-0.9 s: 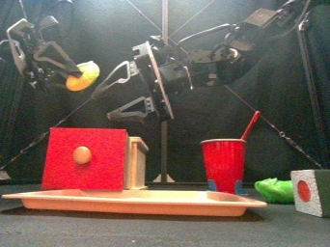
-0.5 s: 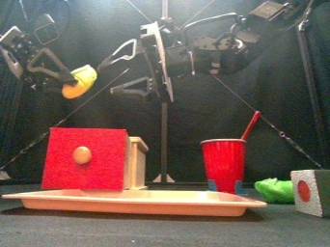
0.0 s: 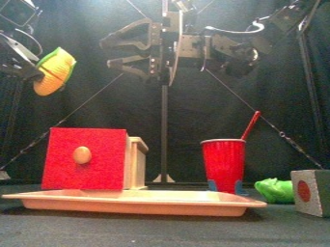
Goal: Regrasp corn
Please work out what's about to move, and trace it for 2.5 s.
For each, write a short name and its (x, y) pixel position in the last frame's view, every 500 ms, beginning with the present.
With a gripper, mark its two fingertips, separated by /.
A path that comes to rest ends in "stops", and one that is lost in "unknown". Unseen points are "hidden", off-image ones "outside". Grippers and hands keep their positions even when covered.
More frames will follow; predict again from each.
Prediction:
yellow toy corn with green husk: (55, 72) (61, 67) (67, 62) (69, 60) stops
robot's left gripper: (62, 80)/(32, 70) (72, 75)/(43, 64) (77, 70)/(50, 56) stops
robot's right gripper: (110, 32)/(114, 56) (90, 28)/(98, 52) (87, 35)/(95, 58) (80, 34)/(89, 57) (78, 37)/(87, 59) (77, 36)/(85, 55)

